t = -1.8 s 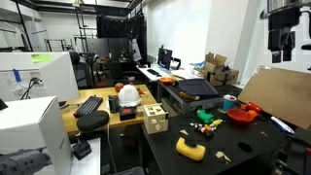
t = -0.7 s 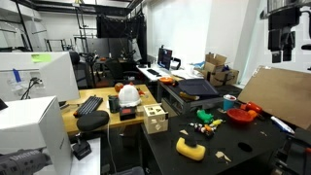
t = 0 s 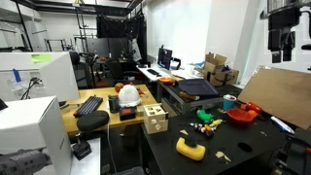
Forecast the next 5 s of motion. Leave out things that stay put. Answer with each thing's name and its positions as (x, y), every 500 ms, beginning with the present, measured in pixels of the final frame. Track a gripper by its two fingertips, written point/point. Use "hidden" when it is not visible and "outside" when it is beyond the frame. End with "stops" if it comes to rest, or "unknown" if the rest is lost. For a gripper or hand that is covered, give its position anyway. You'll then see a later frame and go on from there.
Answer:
gripper: (285, 61)/(276, 63) (284, 62)/(276, 64) (276, 73)/(268, 75) (263, 90)/(255, 94) (255, 110)/(249, 114) (246, 125)/(242, 132) (229, 136)/(223, 144) (210, 142)/(201, 150) (199, 137)/(190, 146) (199, 131)/(191, 140) (199, 134)/(190, 142)

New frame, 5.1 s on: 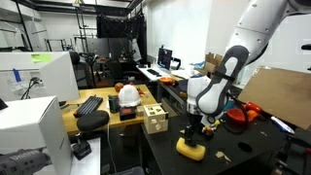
yellow sponge with black handle: (190, 148) (190, 148) (190, 148) (189, 148) (189, 148) (189, 148) (187, 147) (185, 143) (181, 133) (180, 124) (175, 127)
gripper: (199, 134)/(190, 142) (199, 138)/(190, 146) (197, 141)/(188, 150) (196, 140)/(187, 149) (194, 137)/(186, 146) (195, 138)/(187, 148) (192, 139)/(186, 147) (191, 136)/(184, 143) (187, 127)/(178, 130) (187, 120)/(177, 120) (182, 124)/(172, 123)

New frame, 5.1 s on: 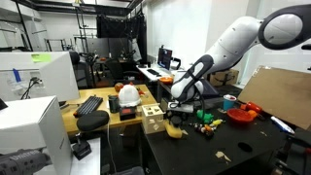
yellow sponge with black handle: (173, 128) (173, 129) (173, 128) (175, 127) (176, 127) (188, 117) (190, 115) (184, 119) (182, 119) stops
gripper: (181, 125)/(170, 123) (179, 126)/(169, 124) (179, 125)/(169, 123) (182, 125)/(172, 123) (182, 125)/(173, 123) (197, 112)/(187, 110) (198, 111)/(187, 109) (190, 116)/(179, 115) (190, 116)/(179, 114) (191, 119)/(180, 117) (188, 117)/(178, 114)

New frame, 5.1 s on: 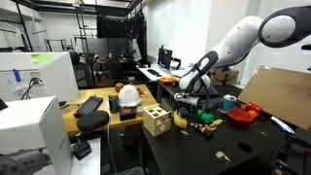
yellow sponge with black handle: (181, 118) (182, 119) (188, 120) (192, 120) (197, 120) (199, 120) (197, 120) (192, 119) stops
green toy: (205, 117) (205, 117) (205, 117) (207, 117) (210, 118) stops
multicoloured plush figure: (207, 128) (207, 128) (207, 128) (209, 128) (212, 129) stops
gripper: (187, 117)/(178, 114) (189, 118)/(180, 114) (194, 118)/(186, 115) (200, 118)/(192, 116) (205, 119)/(197, 116) (206, 119)/(199, 117) (200, 119)/(193, 116) (192, 113)/(185, 110) (191, 113)/(184, 109) (195, 112)/(185, 109) (200, 111)/(188, 110)

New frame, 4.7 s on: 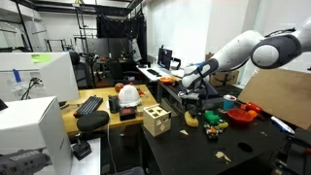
gripper: (198, 112)/(187, 110) (201, 111)/(189, 111) (201, 112)/(189, 112) (202, 116)/(190, 116) (200, 116)/(190, 116) (199, 116)/(190, 115) (198, 116)/(189, 115) (195, 117)/(185, 114) (197, 118)/(185, 116) (199, 119)/(187, 118) (199, 118)/(187, 118)

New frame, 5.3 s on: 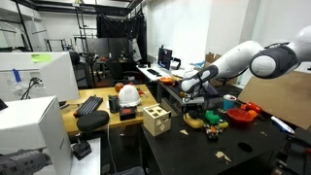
yellow sponge with black handle: (193, 120) (193, 120) (193, 119) (193, 118) (193, 118) (190, 119) (187, 120) stops
gripper: (198, 118)/(186, 118) (198, 118)/(186, 119) (197, 117)/(186, 117) (198, 114)/(187, 115) (198, 115)/(187, 116) (196, 119)/(184, 118) (192, 122)/(180, 119) (191, 120)/(179, 118) (191, 116)/(180, 114) stops

